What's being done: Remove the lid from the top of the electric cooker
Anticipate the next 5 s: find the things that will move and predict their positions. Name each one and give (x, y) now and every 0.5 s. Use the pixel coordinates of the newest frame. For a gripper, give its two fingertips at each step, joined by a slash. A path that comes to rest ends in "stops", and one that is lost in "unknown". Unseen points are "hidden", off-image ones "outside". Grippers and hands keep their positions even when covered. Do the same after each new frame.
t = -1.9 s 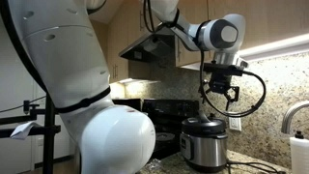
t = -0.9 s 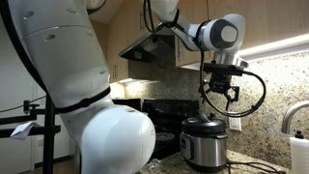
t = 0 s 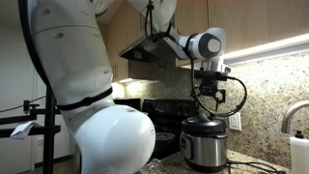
black cooker lid: (204, 125) (204, 125) (204, 125) (204, 125) (204, 125) (204, 125) (204, 125) (205, 125) (205, 125) (205, 125) (208, 119)
gripper: (216, 111)/(197, 107) (207, 110)/(190, 109) (204, 108)/(189, 113) (206, 102)/(195, 112) (203, 102)/(194, 114) (206, 103)/(200, 115) (209, 103)/(204, 116) (213, 105)/(208, 115) (209, 113)/(207, 116) (208, 115)/(207, 116) (213, 109)/(212, 110)

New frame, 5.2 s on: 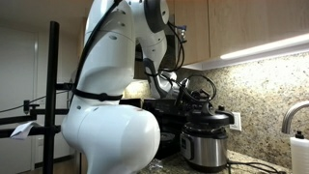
black cooker lid: (210, 117) (211, 117) (219, 121) (231, 127) (237, 136) (250, 147) (270, 155) (286, 159) (297, 160) (302, 161) (302, 167)
gripper: (214, 105)/(213, 106) (214, 104)/(214, 106) (222, 108)/(221, 109) (235, 111)/(235, 112) (240, 118)/(239, 120) (253, 129)/(252, 131) (282, 141)/(281, 143) outside/(307, 149) outside outside outside

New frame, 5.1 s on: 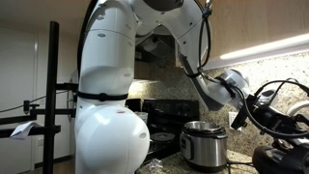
black cooker lid: (302, 168) (307, 172) hidden hidden hidden hidden hidden hidden hidden hidden hidden

